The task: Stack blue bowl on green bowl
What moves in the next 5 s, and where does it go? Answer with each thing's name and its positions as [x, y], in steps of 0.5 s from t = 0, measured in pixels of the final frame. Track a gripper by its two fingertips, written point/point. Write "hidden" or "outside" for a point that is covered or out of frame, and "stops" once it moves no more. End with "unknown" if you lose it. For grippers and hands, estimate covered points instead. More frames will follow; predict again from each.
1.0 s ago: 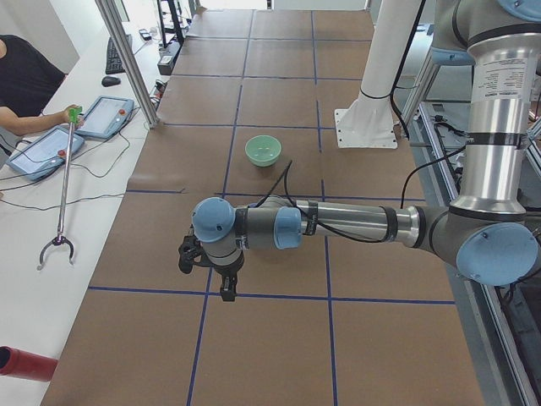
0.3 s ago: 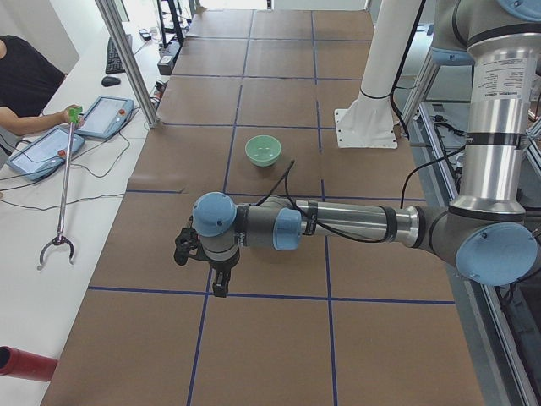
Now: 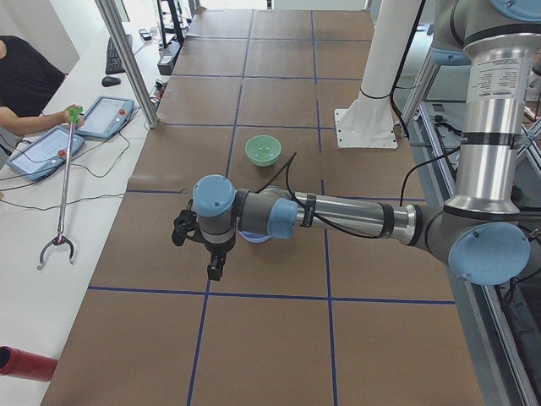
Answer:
blue bowl: [257, 223] [257, 223] [257, 223] [256, 224] [255, 224] [249, 206] [240, 183] [233, 160] [242, 152] [251, 144] [258, 138]
robot gripper: [214, 280]/[216, 274] [236, 239]/[237, 234] [246, 245]/[247, 239] [251, 246]/[252, 239] [256, 248]/[257, 240] [249, 229]/[250, 221] [239, 204]/[240, 198] [230, 180]/[230, 175] [242, 170]/[242, 165] [253, 161]/[253, 156] [263, 153]/[263, 149]

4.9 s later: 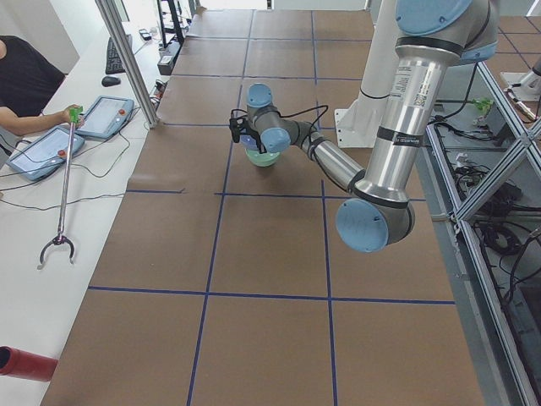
blue bowl: [258, 138] [260, 140] [262, 143] [263, 147] stops
robot gripper: [262, 153]/[262, 149] [264, 154]/[264, 150] [267, 156]/[267, 152] [270, 159]/[270, 155] [264, 156]/[264, 151] [236, 172]/[235, 167] [212, 192]/[211, 186] [220, 234]/[218, 229] [228, 277]/[226, 271] [236, 316]/[233, 311] [236, 316]/[233, 311]

